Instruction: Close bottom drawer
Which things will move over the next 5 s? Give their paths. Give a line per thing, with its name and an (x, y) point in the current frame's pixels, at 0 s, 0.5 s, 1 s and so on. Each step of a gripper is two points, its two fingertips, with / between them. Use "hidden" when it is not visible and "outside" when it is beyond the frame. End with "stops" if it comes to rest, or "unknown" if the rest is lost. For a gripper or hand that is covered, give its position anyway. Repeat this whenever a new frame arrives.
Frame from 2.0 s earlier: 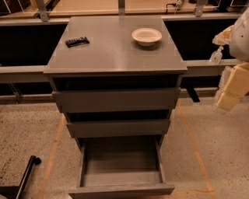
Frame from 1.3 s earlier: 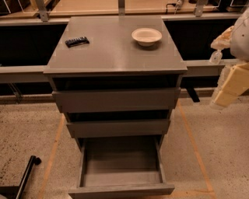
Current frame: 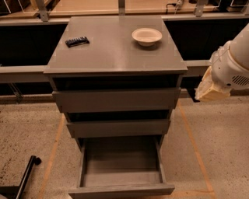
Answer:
robot gripper with yellow fingers: (196, 94)/(197, 99) (185, 115)/(186, 119) (179, 127)/(180, 131) (175, 137)/(176, 140) (169, 150)/(170, 153) (165, 160)/(165, 163) (162, 163)/(163, 166) (158, 172)/(159, 175) (157, 175)/(158, 178) (155, 180)/(157, 183) (153, 183)/(155, 186)

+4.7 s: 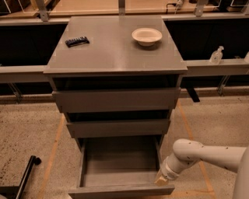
grey wooden drawer: (121, 167) (121, 167) (121, 167) (121, 167) (121, 167) (121, 165) (121, 162) (121, 160) (121, 158) (120, 152) (120, 148)
robot gripper with yellow fingers: (154, 182)/(156, 184) (153, 184)/(154, 187) (151, 186)/(153, 189) (150, 189)/(153, 192) (150, 192)/(153, 195) (149, 193)/(152, 195) (147, 188)/(151, 191) (146, 183)/(149, 186) (146, 181)/(149, 184) (146, 176)/(149, 179) (145, 175)/(148, 177)

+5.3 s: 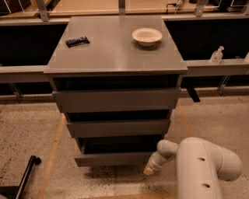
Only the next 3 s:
robot gripper with yellow fingers: (144, 173)/(147, 175) (143, 172)/(146, 174) (144, 168)/(147, 170) (145, 160)/(148, 162) (144, 162)/(147, 164) (144, 162)/(147, 164) (144, 159)/(144, 168)

